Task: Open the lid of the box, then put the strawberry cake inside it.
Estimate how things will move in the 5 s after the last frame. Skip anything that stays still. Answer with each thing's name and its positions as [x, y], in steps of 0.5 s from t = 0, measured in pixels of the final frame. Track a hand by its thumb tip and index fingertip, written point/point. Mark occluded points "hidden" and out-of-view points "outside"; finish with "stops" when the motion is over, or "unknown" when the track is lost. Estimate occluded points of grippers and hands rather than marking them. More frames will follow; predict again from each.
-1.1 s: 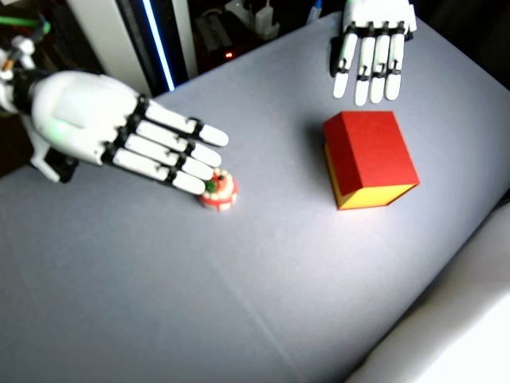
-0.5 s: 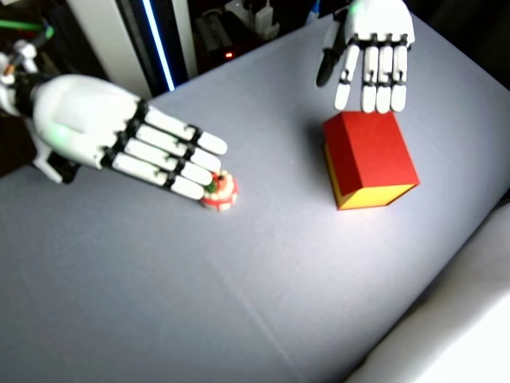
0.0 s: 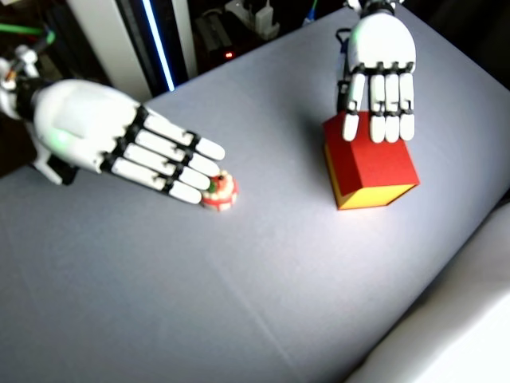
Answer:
red and yellow lidded box: [370, 160] [370, 160] [370, 162] [372, 166] [380, 166] [392, 163] [405, 163] [403, 166] [389, 172] stops
left robot hand: [171, 132]/[223, 155] [173, 132]/[222, 156] [172, 132]/[222, 157] [172, 133]/[222, 158] [172, 134]/[221, 160] [171, 135]/[220, 162] [171, 137]/[218, 165] [177, 145]/[227, 169] [186, 159]/[242, 174] [201, 174]/[237, 190] [232, 168]/[262, 179]
right robot hand: [340, 114]/[348, 140] [334, 124]/[347, 153] [330, 127]/[353, 155] [337, 126]/[371, 149] [365, 112]/[419, 132] [403, 90]/[480, 108] [440, 90]/[506, 97] [421, 89]/[461, 93] [363, 81]/[382, 104] [339, 79]/[349, 111] [332, 76]/[340, 109]

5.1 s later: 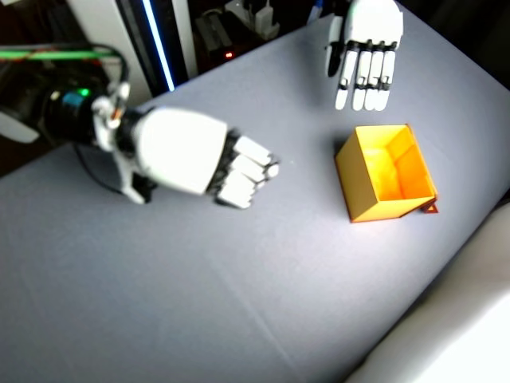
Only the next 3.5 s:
strawberry cake: hidden hidden hidden hidden [390, 169] [397, 176] [402, 186] [392, 186]
left robot hand: [239, 166]/[269, 176] [286, 159]/[318, 166] [334, 152]/[366, 156] [381, 145]/[414, 146] [390, 147]/[426, 147] [394, 148]/[444, 146] [398, 140]/[465, 138] [410, 112]/[481, 105]
right robot hand: [331, 76]/[339, 109] [324, 75]/[331, 108] [316, 74]/[324, 108] [309, 73]/[316, 108] [307, 77]/[314, 112] [305, 80]/[310, 115] [302, 83]/[305, 120] [299, 88]/[300, 126]

